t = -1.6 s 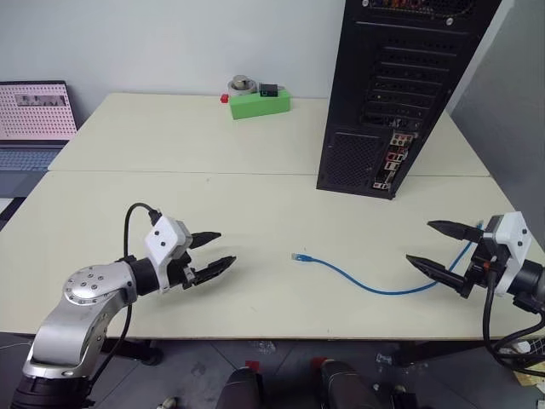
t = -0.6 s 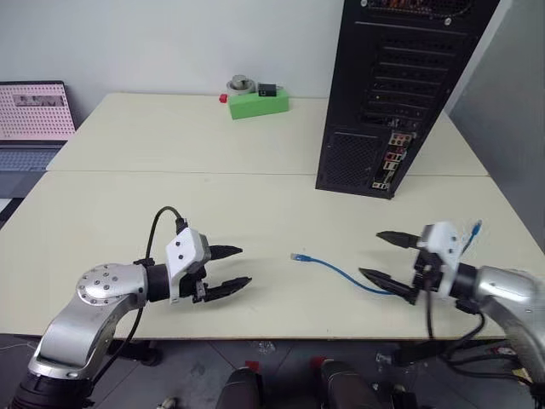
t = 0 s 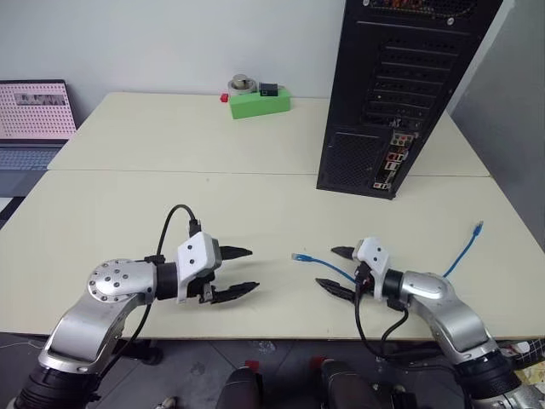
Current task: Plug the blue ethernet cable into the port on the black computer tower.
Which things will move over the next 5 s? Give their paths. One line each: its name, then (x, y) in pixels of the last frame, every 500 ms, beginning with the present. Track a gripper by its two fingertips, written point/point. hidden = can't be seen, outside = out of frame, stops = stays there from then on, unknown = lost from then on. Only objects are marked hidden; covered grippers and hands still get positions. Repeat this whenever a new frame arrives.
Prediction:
blue ethernet cable: (392, 268) (386, 265) (379, 261) (376, 257) (377, 259) (382, 265) (387, 265) (390, 264) (390, 263) (390, 264) (398, 258)
left gripper: (253, 253)/(260, 284) (260, 251)/(266, 280) (267, 248)/(272, 277) (274, 250)/(277, 274) (276, 258)/(276, 265) (284, 256)/(284, 263) (298, 245)/(295, 254) (304, 241)/(299, 250) (304, 238)/(299, 249) (306, 235)/(302, 249) (300, 220)/(302, 242)
right gripper: (330, 250)/(315, 279) (319, 252)/(310, 272) (307, 255)/(304, 266) (301, 255)/(301, 260) (301, 255)/(300, 261) (308, 248)/(305, 266) (331, 233)/(320, 263) (313, 237)/(302, 259) (309, 239)/(303, 250) (308, 242)/(305, 249) (327, 225)/(324, 229)

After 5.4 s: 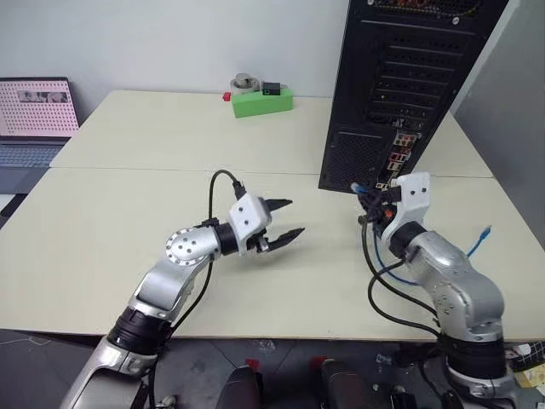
blue ethernet cable: (411, 245) (430, 233) (436, 230) (437, 229) (437, 230) (436, 231) (435, 231) (433, 230) (425, 226) (419, 224) (423, 226)
left gripper: (293, 201)/(305, 228) (296, 182)/(312, 207) (305, 174)/(322, 199) (304, 176)/(321, 199) (304, 176)/(321, 200) (305, 176)/(322, 200) (305, 176)/(322, 200) (306, 176)/(322, 201) (304, 175)/(321, 200) (302, 173)/(319, 196) (290, 170)/(307, 192)
right gripper: (362, 189)/(358, 193) (390, 164)/(385, 167) (396, 158)/(391, 159) (397, 155)/(392, 157) (397, 156)/(392, 157) (397, 156)/(392, 158) (396, 156)/(391, 158) (393, 155)/(388, 156) (386, 152)/(381, 153) (380, 149)/(374, 151) (389, 157)/(368, 157)

